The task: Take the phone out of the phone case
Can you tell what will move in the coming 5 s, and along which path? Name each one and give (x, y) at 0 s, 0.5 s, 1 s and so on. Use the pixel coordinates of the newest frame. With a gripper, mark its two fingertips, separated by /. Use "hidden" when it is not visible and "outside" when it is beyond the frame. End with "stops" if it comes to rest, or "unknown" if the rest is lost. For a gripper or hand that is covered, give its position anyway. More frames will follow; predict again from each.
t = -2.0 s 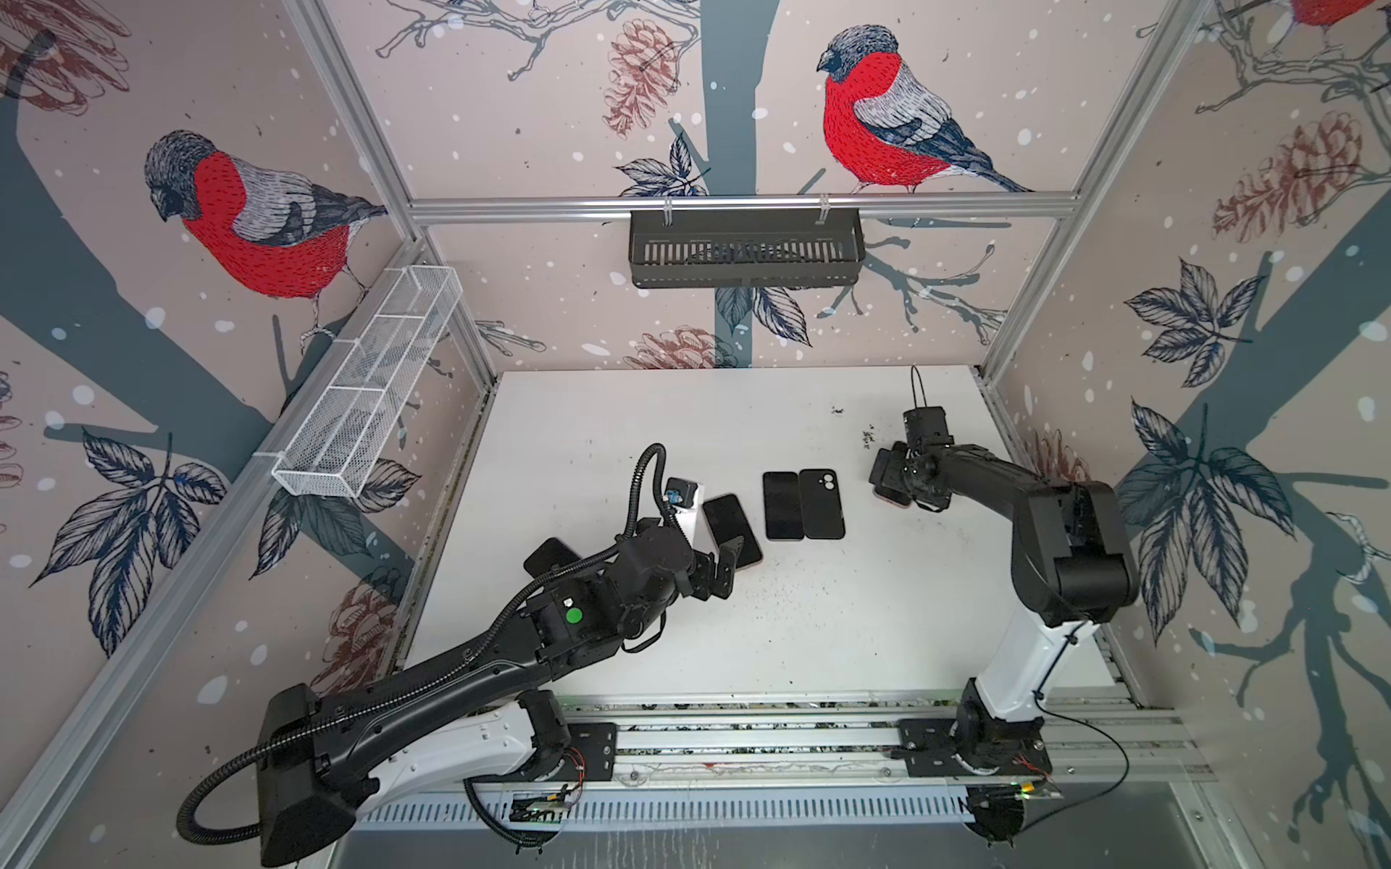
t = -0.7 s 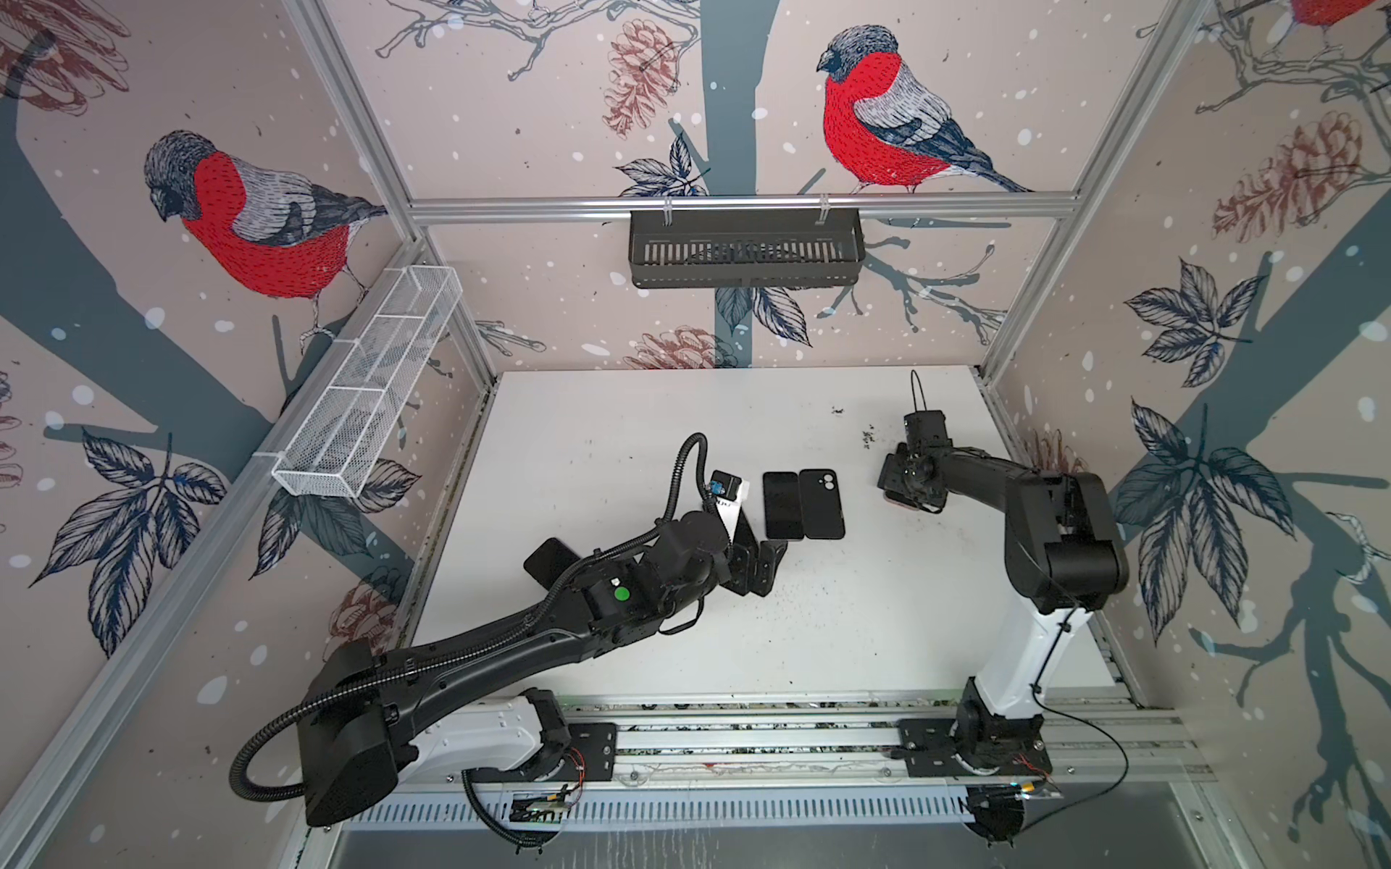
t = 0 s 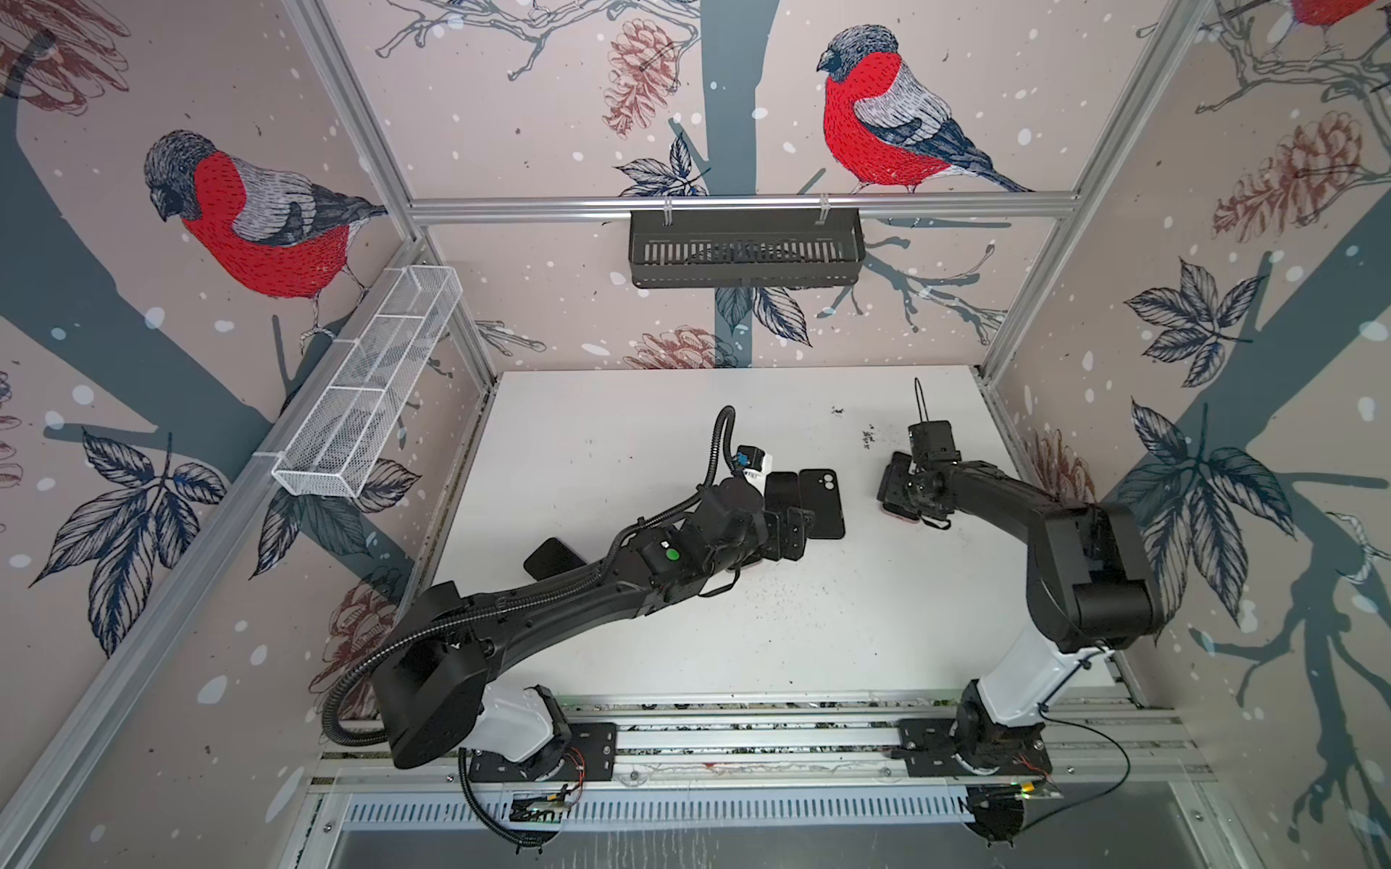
black-screened smartphone: (896, 484) (861, 475) (819, 475) (793, 484) (780, 491) (776, 498) (759, 482) (742, 447) (752, 444) stops
pink phone case: (896, 484) (861, 475) (819, 475) (793, 484) (780, 491) (776, 498) (759, 482) (742, 447) (752, 444) stops
left gripper: (802, 511)/(813, 519) (809, 482)/(816, 498) (788, 462)/(793, 479) (774, 460)/(778, 476) (767, 465)/(769, 478) (754, 476)/(759, 491) (730, 465)/(735, 478) (712, 432)/(714, 445) (719, 429)/(721, 442) stops
right gripper: (891, 471)/(887, 500) (860, 484)/(861, 501) (821, 495)/(825, 507) (798, 506)/(804, 516) (787, 513)/(793, 521) (780, 519)/(787, 528) (824, 500)/(826, 521) (833, 471)/(851, 516) (819, 481)/(829, 512) (804, 488)/(813, 509) (795, 490)/(806, 508)

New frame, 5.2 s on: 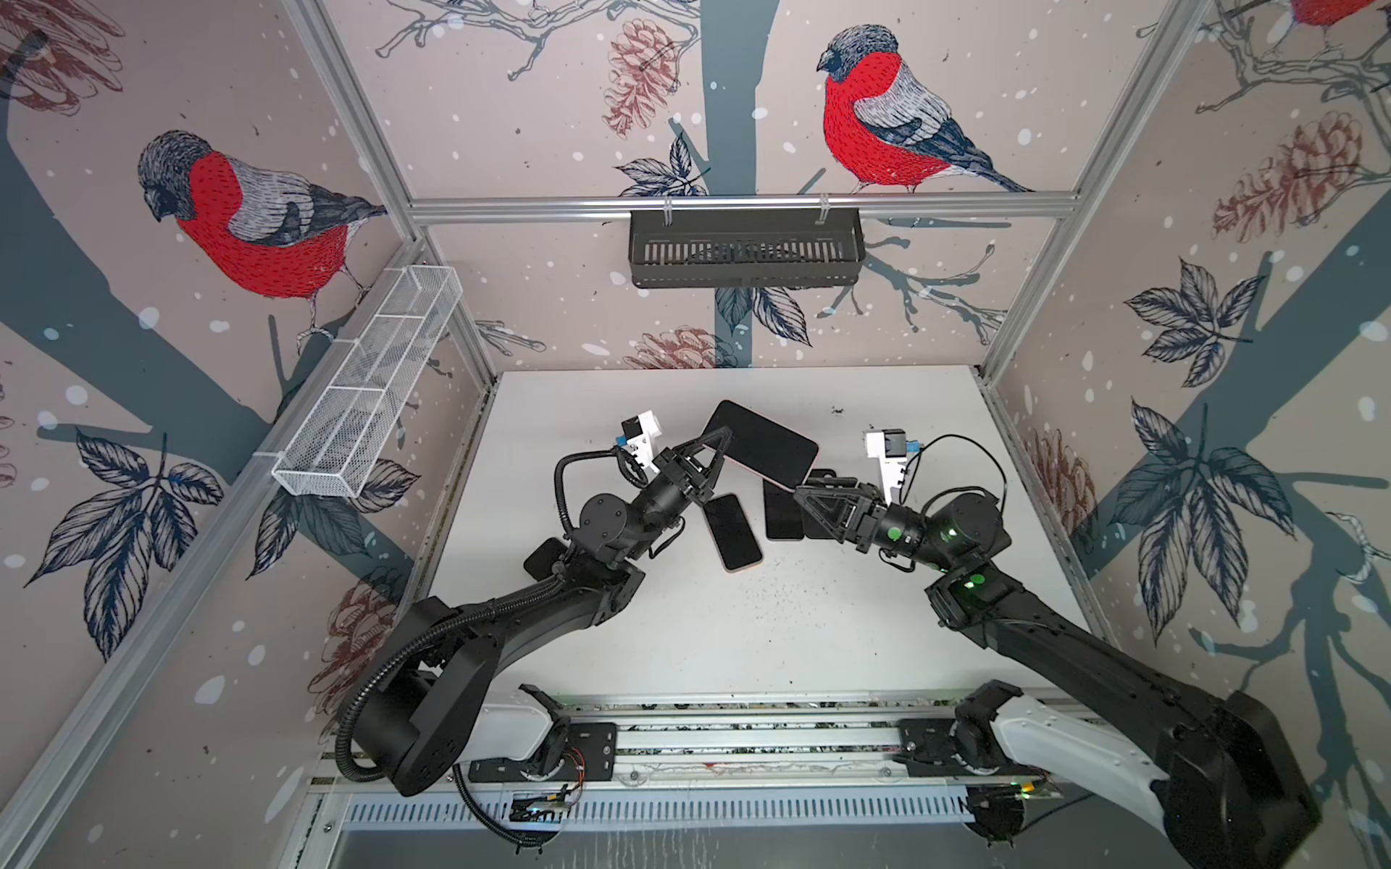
black-screened smartphone: (761, 443) (762, 443) (763, 445) (762, 441) (771, 453) (756, 447) (746, 433) (725, 458) (730, 481) (737, 487) (738, 490)
pink phone case: (761, 443) (762, 443) (763, 445) (762, 441) (771, 453) (756, 447) (746, 433) (723, 458) (730, 481) (737, 487) (738, 490)
left gripper: (728, 430)/(730, 443) (730, 430)/(730, 443) (730, 428)/(733, 441) (730, 420)/(732, 433) (741, 428)/(741, 441) (729, 422)/(729, 435) (731, 406)/(732, 417) (728, 428)/(721, 438) (736, 455)/(727, 464) (741, 461)/(733, 469) (743, 464)/(735, 472)
right gripper: (793, 489)/(804, 508) (790, 487)/(801, 508) (789, 489)/(800, 508) (781, 491)/(791, 510) (822, 486)/(809, 512) (866, 457)/(836, 478) (849, 464)/(822, 496) (796, 481)/(782, 529) (770, 495)/(760, 541) (761, 506)/(745, 543) (756, 510)/(741, 541)

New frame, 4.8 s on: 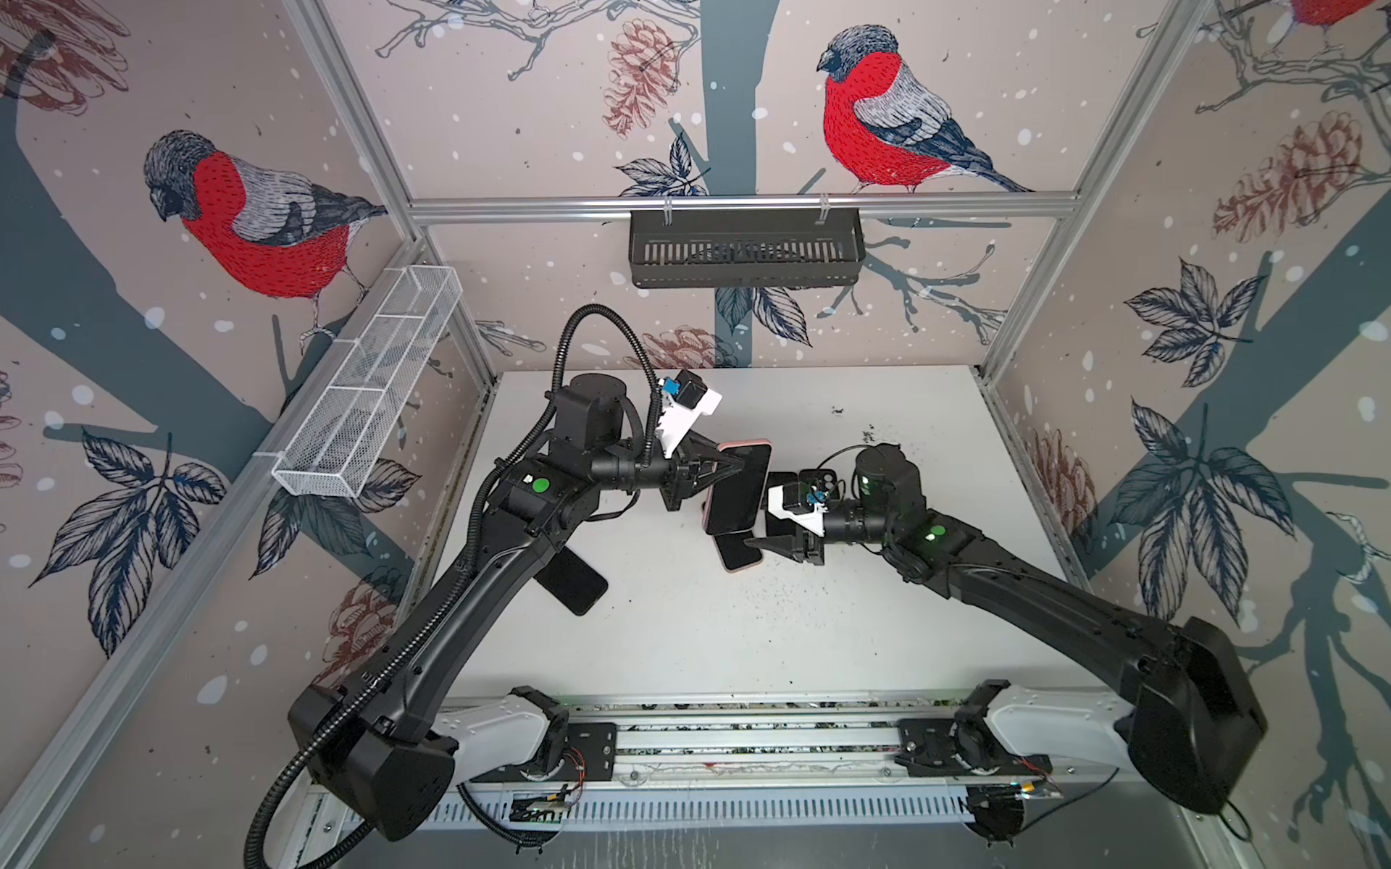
black-screened smartphone: (737, 489) (739, 491) (739, 498) (741, 498) (728, 467) (733, 471) (737, 498) (741, 506) (756, 515) (766, 515) (772, 517)
pink phone case: (737, 489) (739, 491) (739, 498) (741, 498) (728, 467) (733, 471) (737, 498) (741, 506) (756, 515) (766, 515) (772, 517)
left gripper: (743, 463)/(735, 471) (743, 465)/(735, 474) (752, 471)/(741, 480) (754, 463)/(743, 474) (728, 430)/(724, 441) (719, 434)/(719, 445) (717, 463)/(715, 476) (719, 471)/(717, 484) (737, 482)/(733, 495) (745, 483)/(740, 496) (752, 484)/(748, 498)
right gripper: (759, 508)/(743, 543) (752, 513)/(737, 537) (750, 517)/(737, 539) (748, 521)/(741, 545) (778, 495)/(763, 534) (865, 439)/(828, 454) (824, 506)/(817, 517) (815, 539)/(804, 545) (822, 539)/(811, 545) (826, 550)/(817, 556) (824, 550)/(815, 559)

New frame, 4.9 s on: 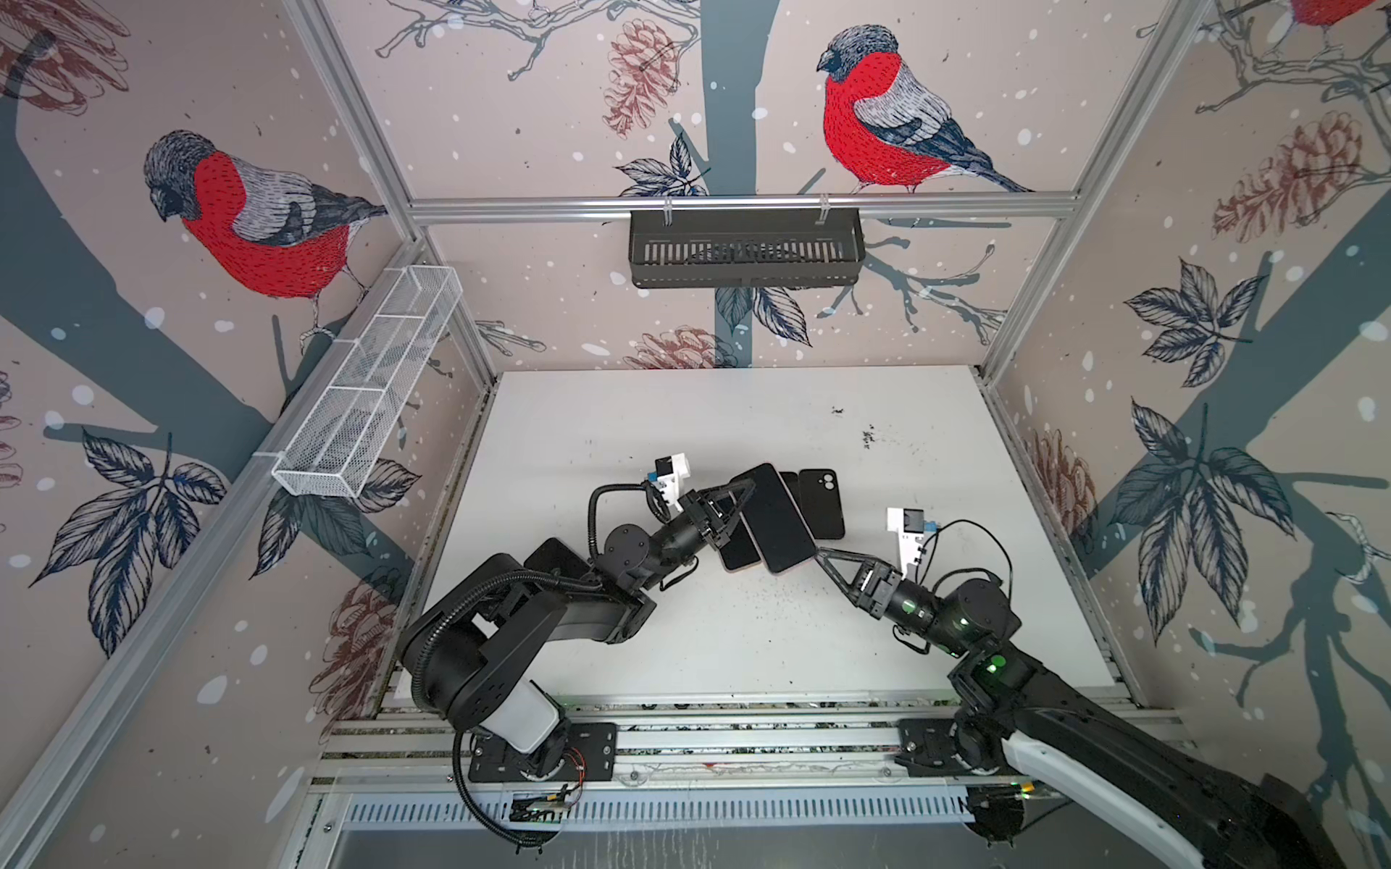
black-screened smartphone: (772, 517) (775, 519) (778, 517) (780, 515) (780, 515) (785, 517) (795, 526) (800, 531) (814, 528) (830, 517) (830, 521)
pink phone case: (772, 517) (775, 519) (778, 517) (780, 515) (780, 515) (785, 517) (795, 526) (800, 531) (816, 532) (839, 526) (841, 530)
left gripper: (752, 484)/(748, 498) (756, 484)/(751, 498) (758, 483)/(754, 496) (760, 481)/(756, 494) (761, 480)/(756, 493) (766, 484)/(762, 497) (778, 490)/(773, 503) (784, 488)/(778, 501) (803, 489)/(796, 503) (835, 510)/(827, 522) (837, 530)/(846, 536)
right gripper: (824, 550)/(815, 558) (826, 553)/(815, 560) (826, 556)/(815, 561) (826, 555)/(815, 561) (828, 557)/(817, 564) (830, 558)/(817, 565) (834, 546)/(833, 567) (835, 543)/(838, 568) (844, 538)/(847, 558) (863, 526)/(863, 543) (863, 526)/(863, 541)

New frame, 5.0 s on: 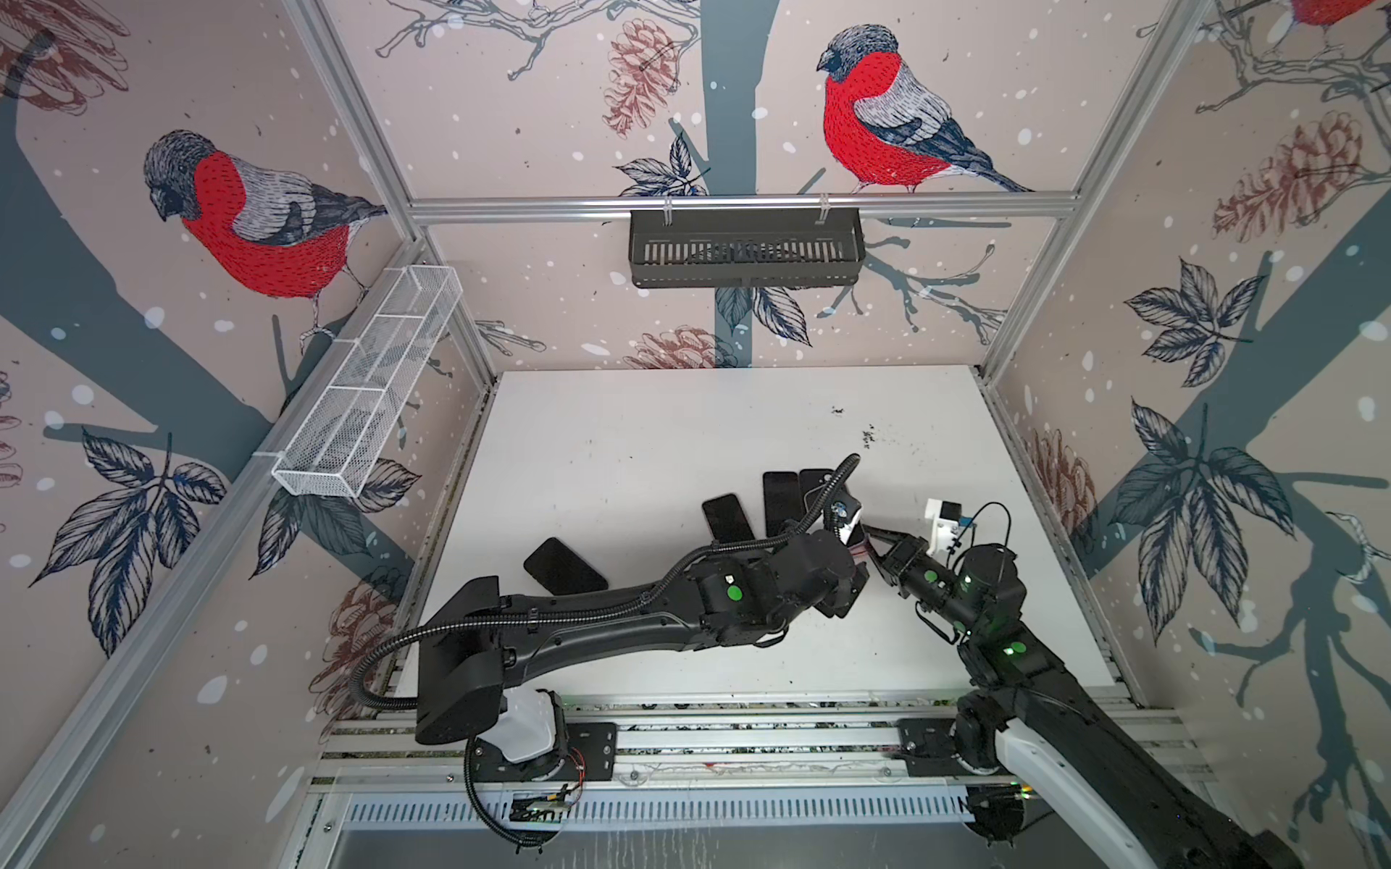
black-screened smartphone: (830, 521) (832, 521) (847, 536) (856, 538) (861, 528) (864, 513) (865, 502) (859, 498) stops
pink phone case: (841, 530) (841, 530) hidden (850, 517) (880, 503) (918, 490) (928, 489) (931, 496) (935, 504) stops
left gripper: (837, 530)/(845, 537) (840, 532)/(849, 533) (846, 545)/(856, 548) (846, 554)/(859, 558) (850, 549)/(862, 554) (861, 533)/(870, 539) (869, 519)/(876, 528) (864, 515)/(870, 524) (859, 511)/(865, 519) stops
right gripper: (863, 526)/(863, 541) (866, 529)/(866, 543) (872, 535)/(872, 548) (875, 534)/(875, 546) (903, 518)/(904, 529) (938, 503)/(939, 514) (950, 500)/(950, 511) (951, 506)/(952, 517) (952, 513)/(954, 524) stops

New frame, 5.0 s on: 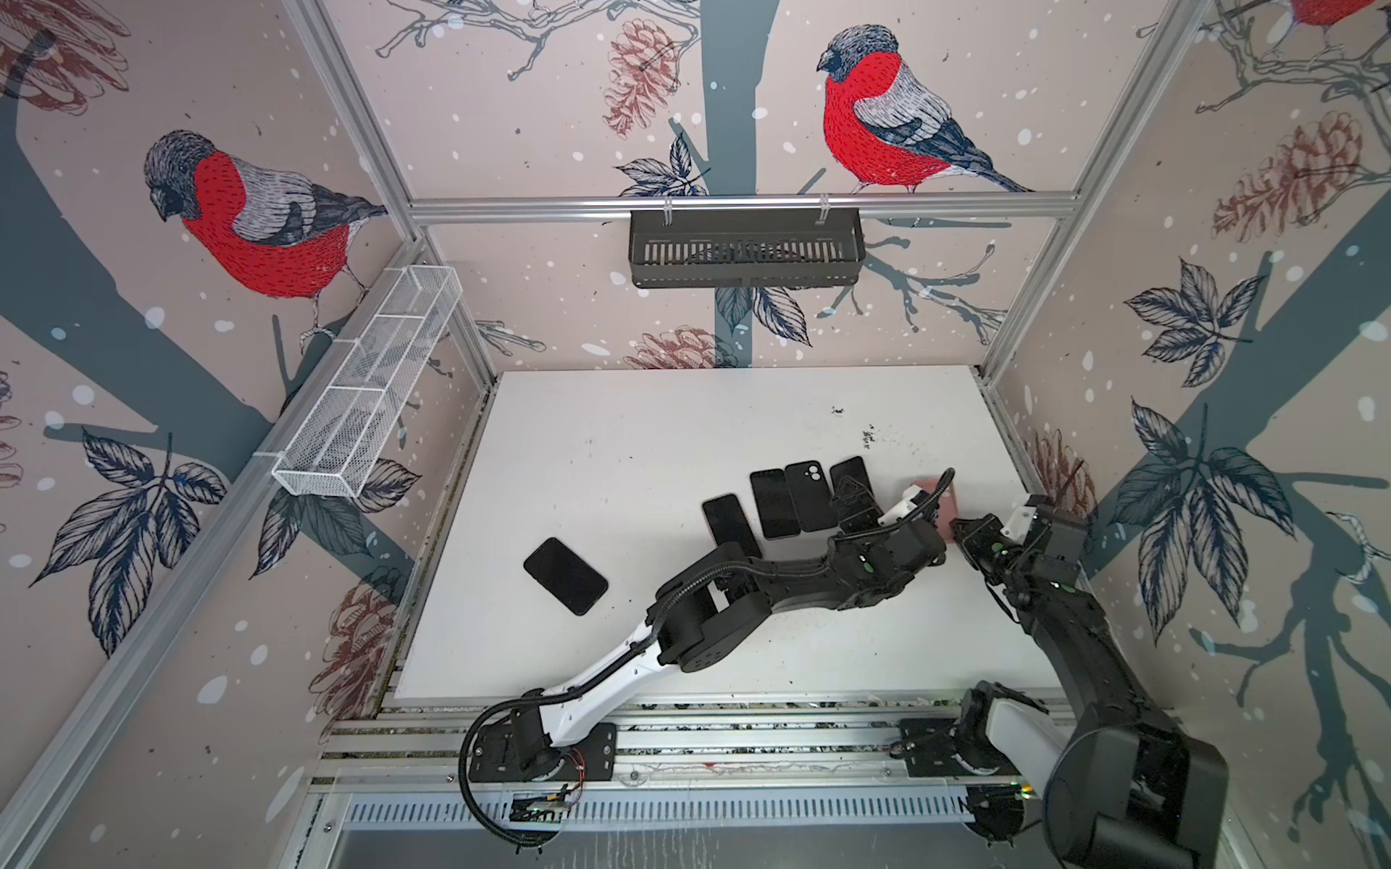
pink phone case: (930, 508) (918, 514) (907, 520) (890, 507) (879, 494) (878, 491) (878, 491) (878, 491) (882, 489) stops
left gripper: (854, 511)/(872, 511) (847, 507)/(875, 511) (840, 503)/(877, 511) (768, 537)/(815, 547) (721, 554)/(779, 565) (714, 561)/(780, 577) (706, 568)/(777, 583) (695, 574)/(769, 589) stops
right gripper: (952, 519)/(954, 532) (941, 524)/(939, 537) (930, 529)/(925, 542) (914, 512)/(905, 528) (895, 493)/(887, 510) (882, 474)/(872, 495) (832, 479)/(830, 510) (817, 484)/(817, 519) (826, 482)/(826, 517) (828, 484)/(828, 517) (843, 478)/(843, 511)

